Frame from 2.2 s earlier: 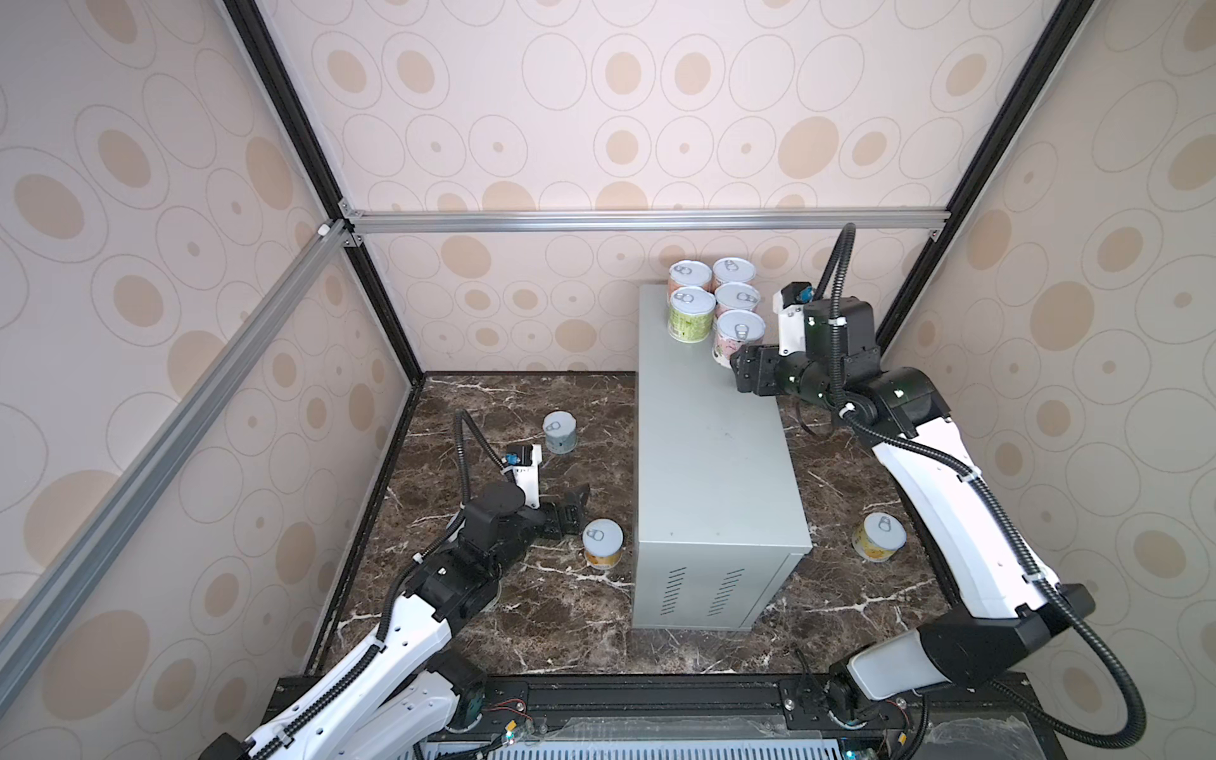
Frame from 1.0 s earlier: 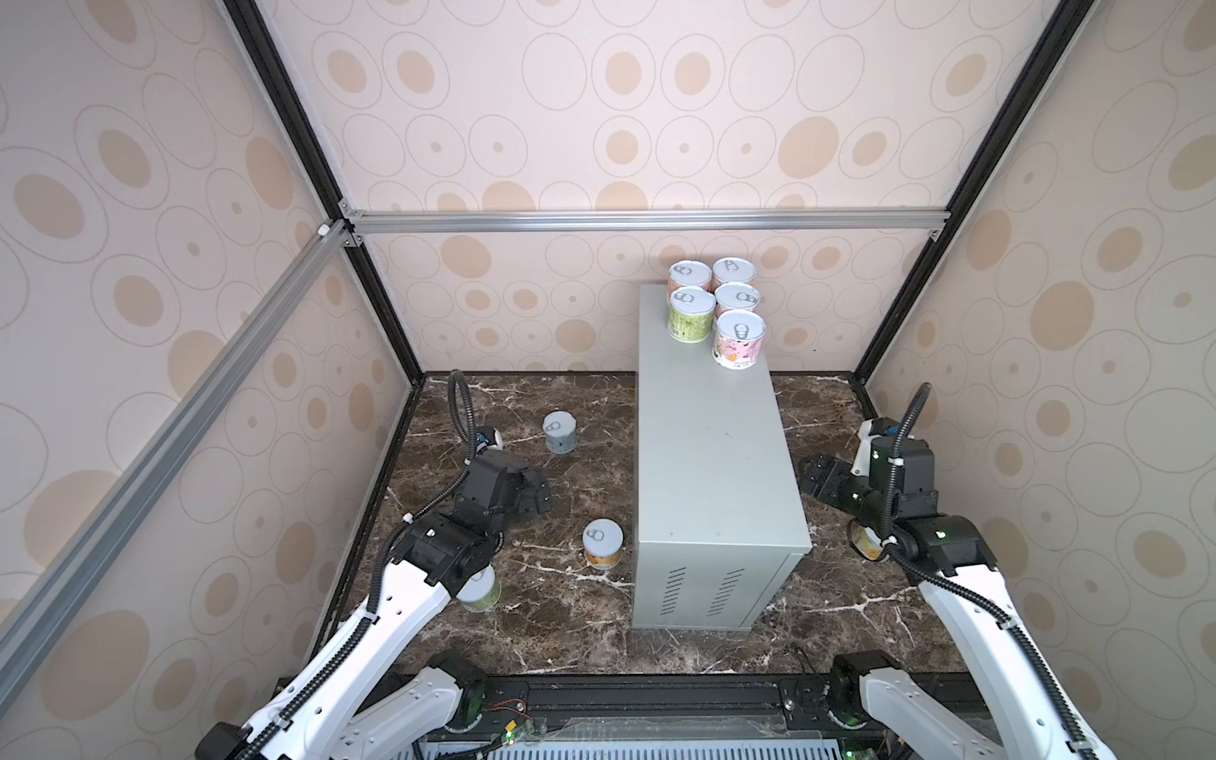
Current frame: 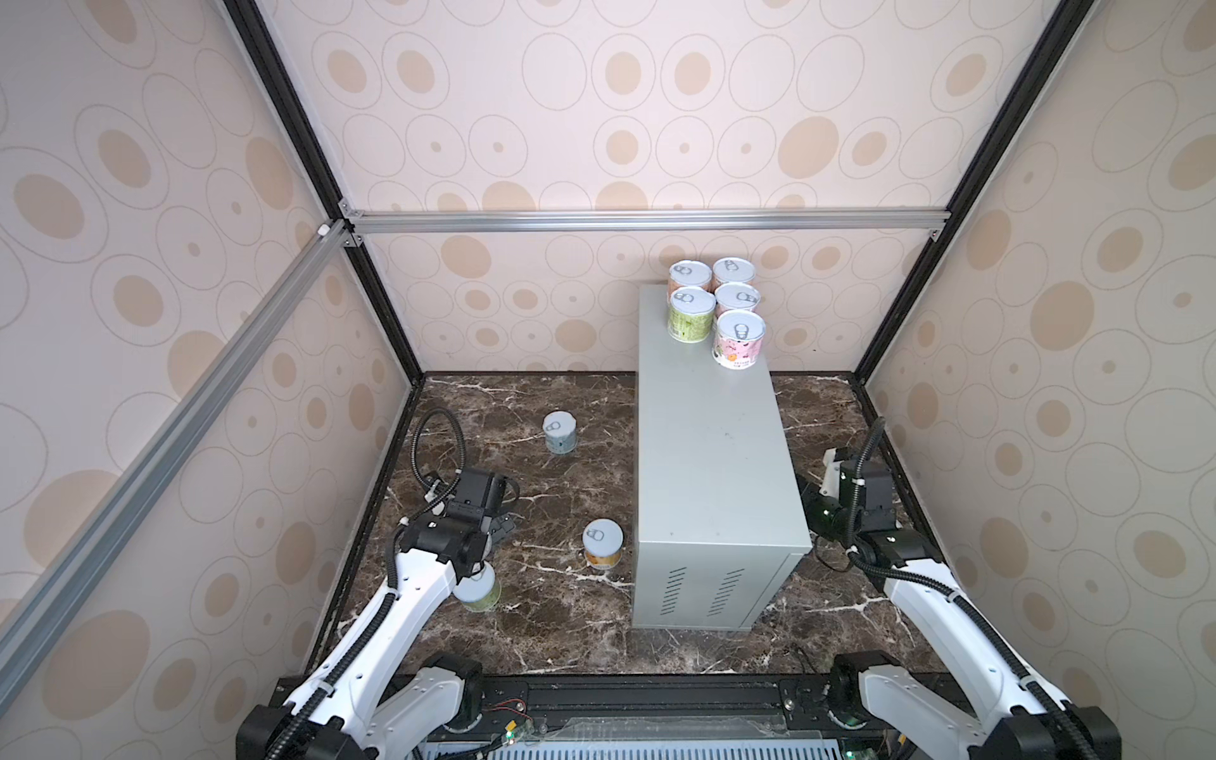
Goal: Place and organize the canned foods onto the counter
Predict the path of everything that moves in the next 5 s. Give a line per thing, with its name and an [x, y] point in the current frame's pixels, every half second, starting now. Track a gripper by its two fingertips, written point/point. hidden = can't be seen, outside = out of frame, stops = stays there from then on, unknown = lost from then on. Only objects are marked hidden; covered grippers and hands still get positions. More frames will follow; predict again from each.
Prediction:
green can: [479, 589] [479, 589] [479, 589] [479, 589] [480, 589] [486, 588] [495, 581] [501, 547] [508, 501] [524, 450] [559, 404]
robot's left gripper: [444, 549]/[488, 515] [445, 553]/[486, 519] [439, 557]/[480, 522] [439, 571]/[480, 534] [453, 585]/[494, 551] [464, 591]/[502, 560] [473, 583]/[504, 559] [486, 548]/[519, 530] [486, 492]/[523, 483] [497, 434]/[537, 432] [540, 387]/[581, 390]

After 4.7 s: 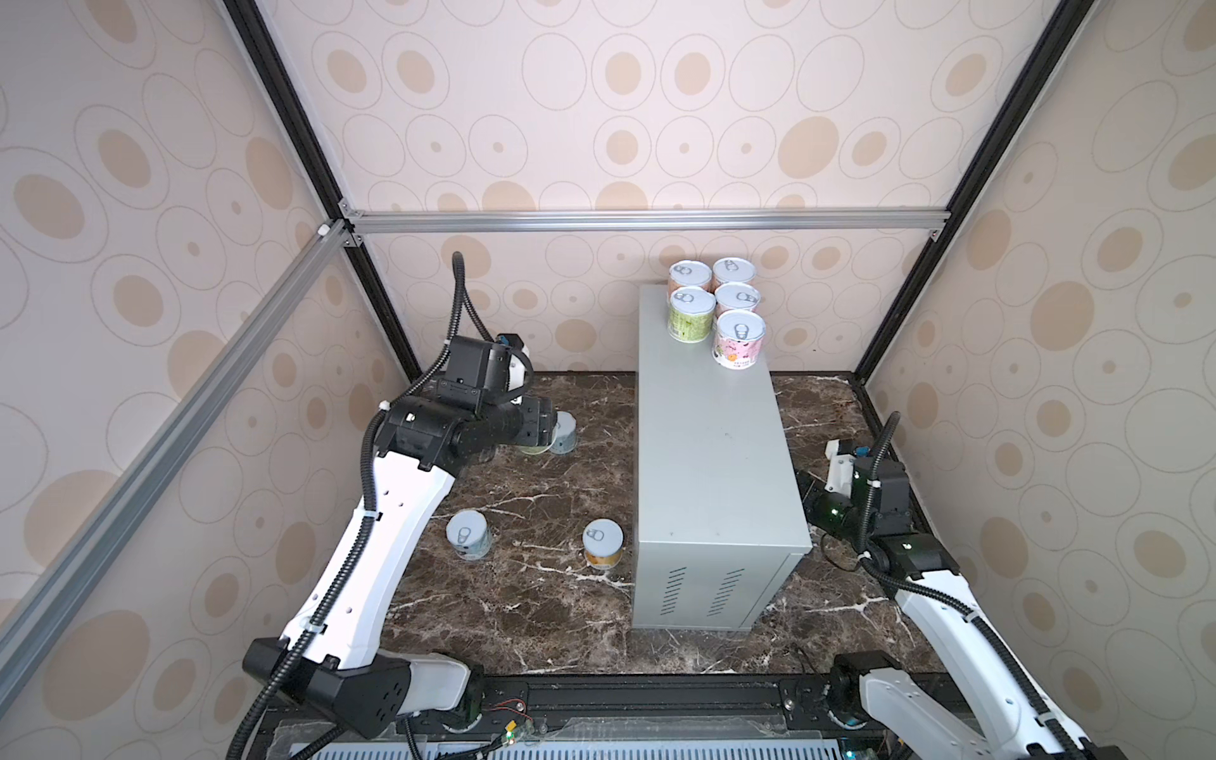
green can: [530, 429] [578, 388] [627, 384] hidden hidden [678, 407] [679, 406] [680, 405] [683, 392] [686, 380] [688, 367]
robot's left gripper: [514, 416]/[554, 416] [557, 371]/[599, 376] [608, 367]/[650, 377] [654, 381]/[696, 395] [665, 379]/[713, 397] [665, 361]/[722, 383] [629, 373]/[685, 400] [636, 411]/[676, 433] [652, 401]/[686, 418] [665, 403]/[691, 415] [658, 381]/[683, 389]
robot's right gripper: [767, 476]/[800, 494] [769, 479]/[803, 496] [768, 482]/[801, 498] [766, 486]/[799, 502] [765, 487]/[799, 502] [765, 487]/[799, 502] [774, 484]/[809, 499] [789, 474]/[825, 491] stops

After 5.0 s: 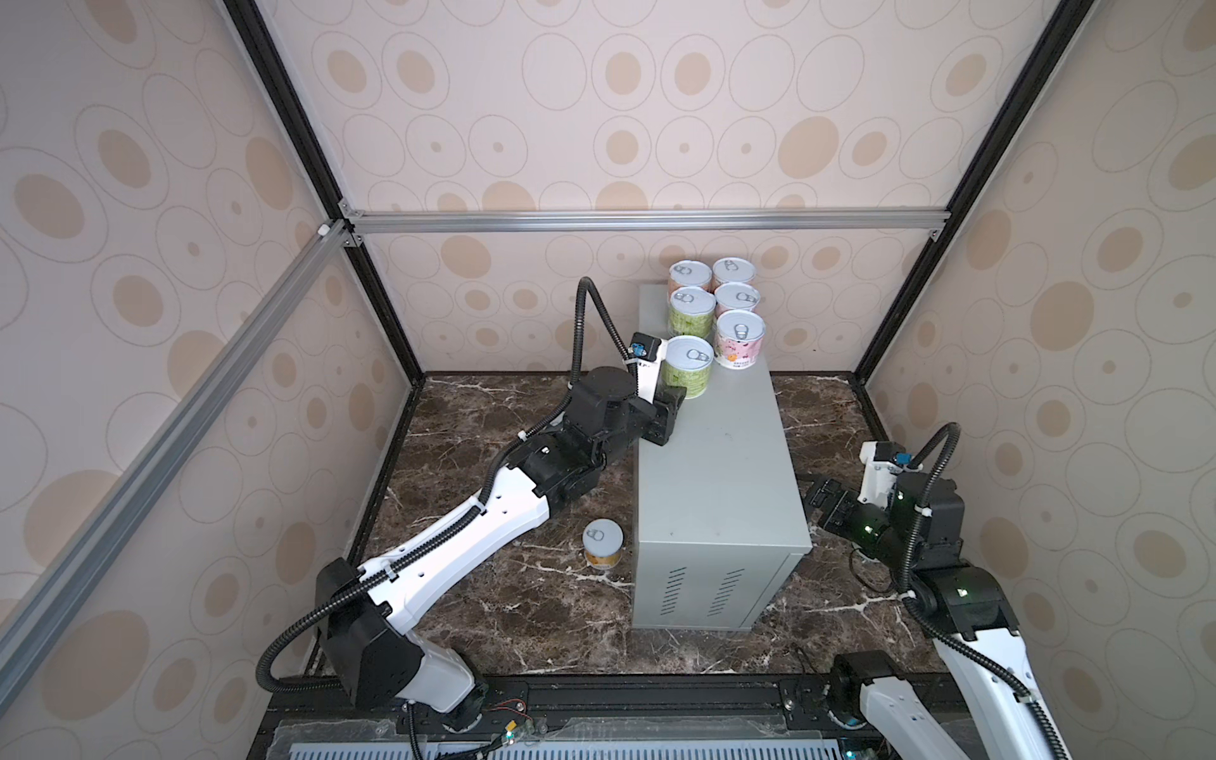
green can: [688, 367] [689, 351] [688, 344] stops
robot's left gripper: [658, 381]/[683, 389] [663, 365]/[687, 371] [665, 356]/[688, 361] [671, 354]/[693, 360] [664, 353]/[699, 362] [613, 356]/[667, 370] [561, 423]/[613, 426] [556, 489]/[603, 487] [554, 512]/[599, 510] [564, 513]/[607, 512] [565, 516]/[608, 514]
robot's right gripper: [791, 477]/[828, 493] [789, 477]/[826, 493] [788, 475]/[825, 491] [789, 476]/[826, 492] [790, 475]/[828, 491] [792, 471]/[834, 490] [796, 470]/[844, 489] [816, 475]/[862, 500] [859, 496]/[900, 532] [869, 513]/[911, 549] [863, 516]/[903, 552]

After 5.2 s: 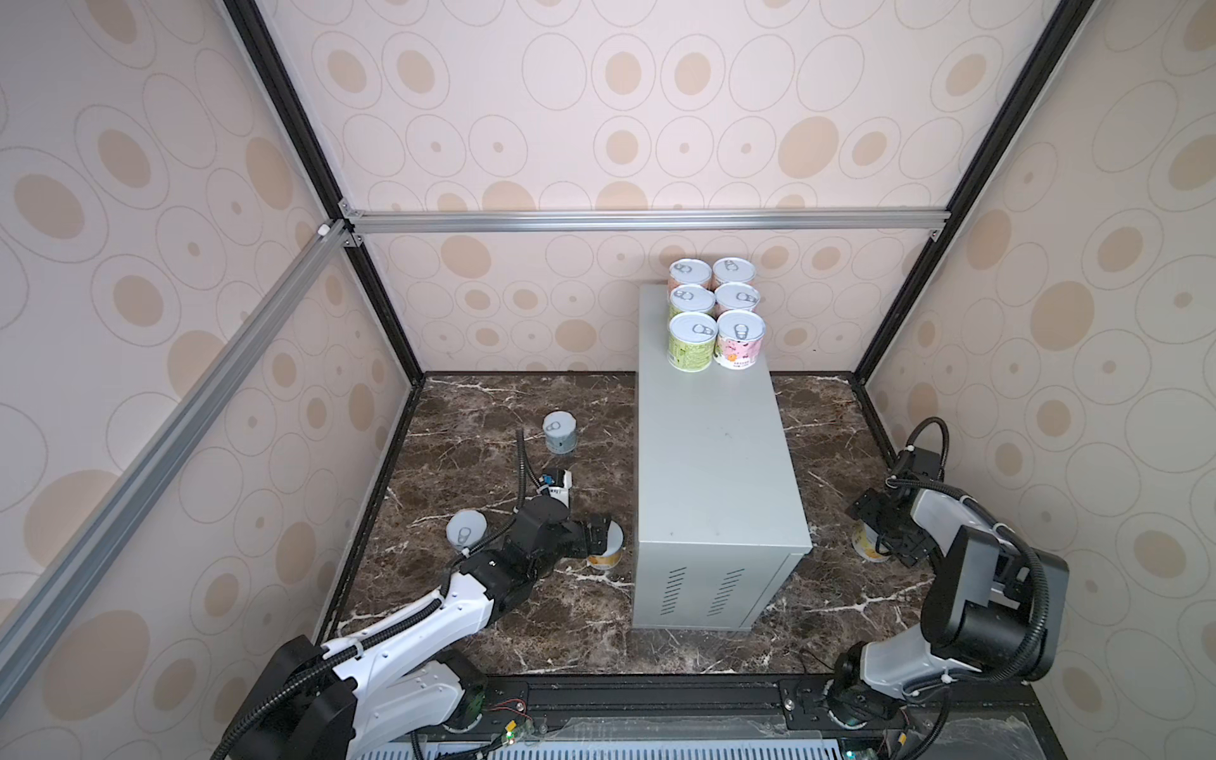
yellow can: [876, 538] [874, 538] [857, 524] [841, 507] [830, 481] [839, 458] [834, 424] [795, 415] [775, 408] [760, 401] [762, 399]
robot's left gripper: [565, 515]/[608, 514] [565, 516]/[608, 515] [565, 514]/[608, 513] [563, 514]/[606, 512] [557, 513]/[601, 511] [556, 502]/[601, 501] [551, 482]/[600, 482] stops
robot's right gripper: [860, 519]/[899, 554] [864, 524]/[894, 550] [853, 515]/[885, 539] [828, 494]/[861, 515] [818, 465]/[852, 483] [830, 448]/[865, 464] [822, 414]/[861, 422] [779, 409]/[818, 407] [748, 402]/[788, 394] [728, 395]/[777, 383] [739, 390]/[793, 375]

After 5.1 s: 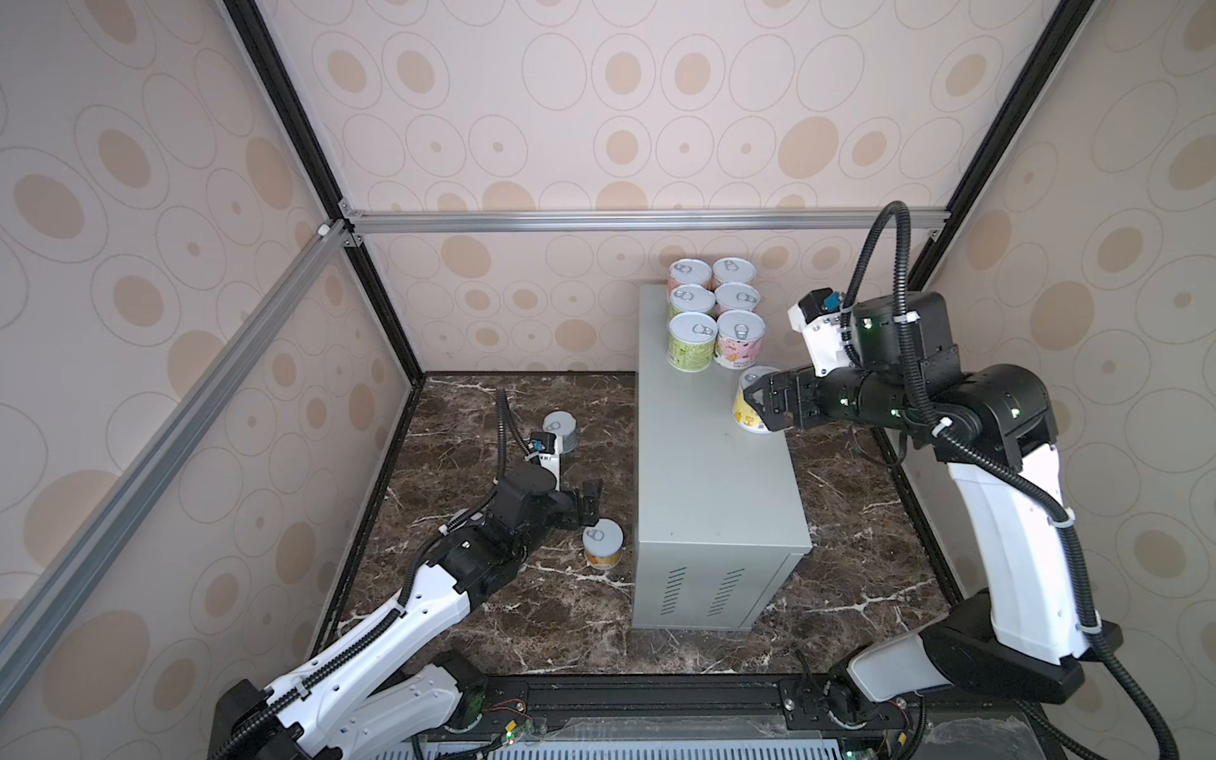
yellow can: [762, 399] [762, 399] [760, 395] [755, 387] [749, 379] stops
robot's left gripper: [550, 478]/[599, 480] [548, 486]/[596, 488] [549, 495]/[596, 497] [550, 496]/[597, 497] [551, 496]/[598, 497] [549, 498]/[597, 499] [543, 489]/[592, 490] [540, 505]/[589, 506] [549, 524]/[596, 523] [563, 529]/[608, 529] [578, 522]/[622, 521]
robot's right gripper: [746, 393]/[800, 378] [763, 427]/[800, 418] [756, 414]/[786, 408] [745, 409]/[771, 403] [739, 402]/[765, 396] [740, 394]/[770, 388] [777, 406]/[823, 398] [804, 464]/[866, 464] [787, 499]/[836, 514] [773, 505]/[817, 523] [766, 502]/[808, 520]

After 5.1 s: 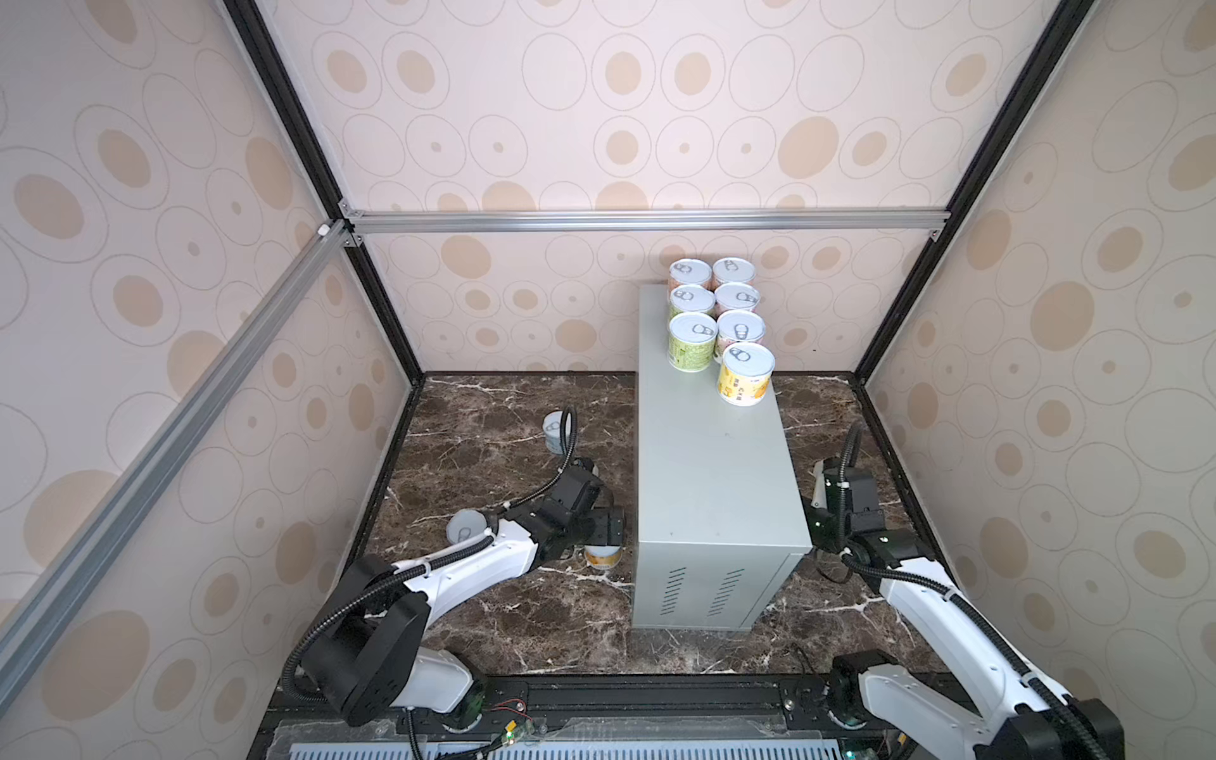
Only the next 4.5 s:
robot's left gripper: [581, 521]/[625, 520] [584, 522]/[629, 522] [572, 522]/[618, 523] [555, 528]/[601, 526] [571, 535]/[616, 536] [549, 537]/[596, 537] [547, 540]/[594, 537] [550, 554]/[595, 552] stops

